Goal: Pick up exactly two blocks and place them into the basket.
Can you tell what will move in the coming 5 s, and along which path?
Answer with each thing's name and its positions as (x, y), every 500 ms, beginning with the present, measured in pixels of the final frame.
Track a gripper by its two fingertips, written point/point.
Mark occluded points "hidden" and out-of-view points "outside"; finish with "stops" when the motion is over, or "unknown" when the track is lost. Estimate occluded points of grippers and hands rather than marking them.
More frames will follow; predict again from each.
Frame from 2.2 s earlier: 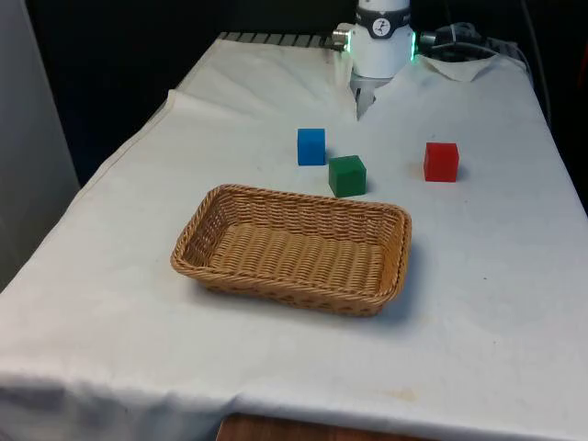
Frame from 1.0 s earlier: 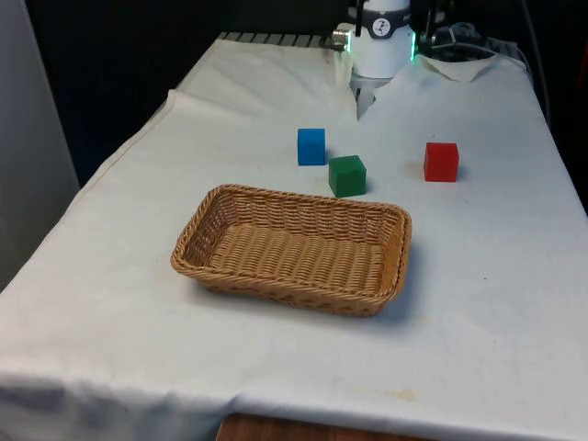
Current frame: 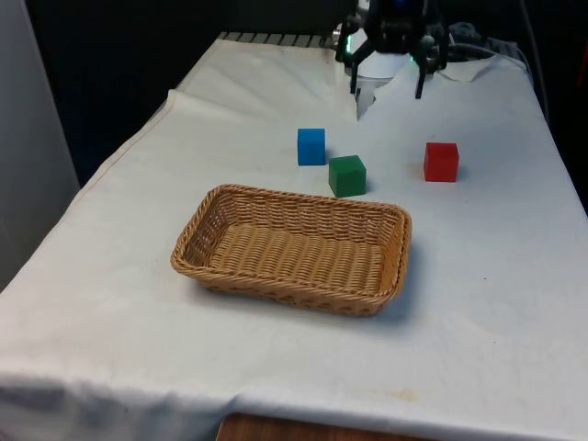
green block: (347, 175) (347, 175) (347, 175) (347, 175) (347, 175) (345, 175) (342, 175) (339, 161) (335, 143) (335, 137) (339, 162)
black gripper: (353, 93)/(417, 98) (343, 128)/(404, 135) (333, 141)/(393, 149) (323, 154)/(381, 163) (313, 167)/(369, 176) (318, 170)/(364, 178) (322, 173)/(359, 180) (320, 161)/(356, 167) (315, 144)/(354, 149) (313, 138)/(356, 143) (317, 163)/(361, 168)

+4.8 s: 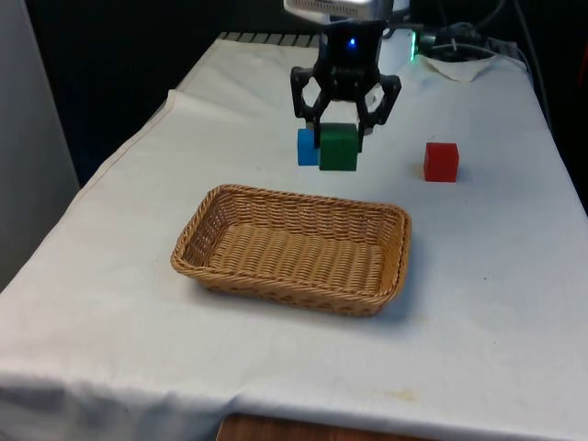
green block: (338, 147) (341, 185) (344, 224) (345, 228) (333, 254) stops
black gripper: (316, 148)/(360, 152) (318, 185)/(363, 190) (321, 226)/(366, 232) (321, 230)/(367, 234) (307, 222)/(379, 230) (313, 200)/(388, 208) (320, 175)/(397, 184) (327, 165)/(401, 175) (334, 166)/(404, 176) (343, 153)/(410, 161) (361, 145)/(425, 150)

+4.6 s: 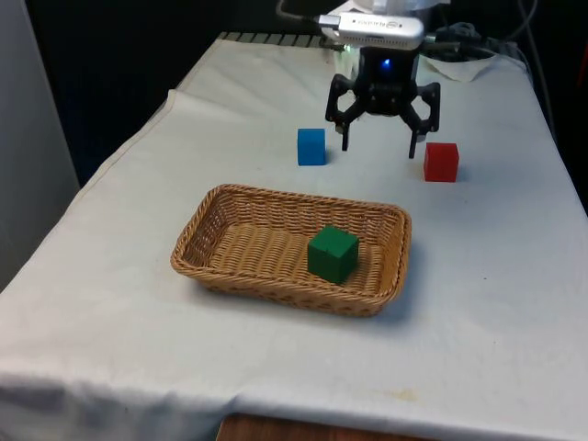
red block: (441, 162) (441, 162) (441, 162) (441, 162) (441, 162) (441, 162) (441, 162) (441, 162) (439, 162) (432, 159) (434, 141)
black gripper: (345, 151)/(411, 158) (365, 143)/(429, 148) (386, 136)/(447, 138) (405, 135)/(466, 134) (420, 144)/(480, 142) (422, 150)/(481, 147) (415, 152)/(472, 150) (408, 156)/(465, 156) (408, 169)/(457, 170) (414, 170)/(449, 170) (415, 152)/(453, 152)

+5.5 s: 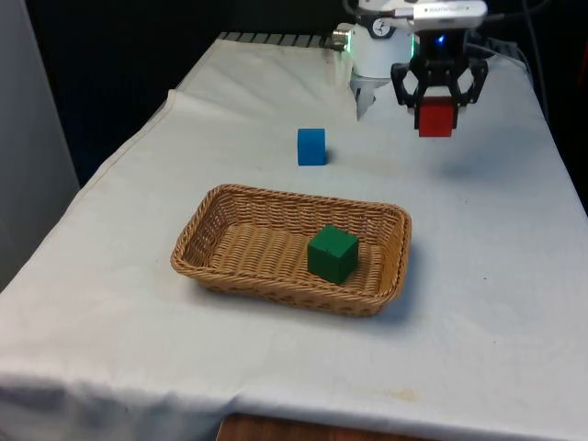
red block: (435, 117) (421, 108) (402, 111) (376, 125) (345, 140) (306, 163) (268, 185) (258, 207) (277, 228) (281, 232) (281, 232)
black gripper: (416, 129)/(455, 129) (401, 122)/(440, 121) (382, 125)/(422, 124) (355, 138)/(397, 138) (324, 154)/(366, 154) (285, 176)/(328, 177) (247, 198)/(289, 200) (233, 216)/(278, 220) (225, 210)/(289, 215) (253, 212)/(323, 216) (290, 204)/(362, 206)

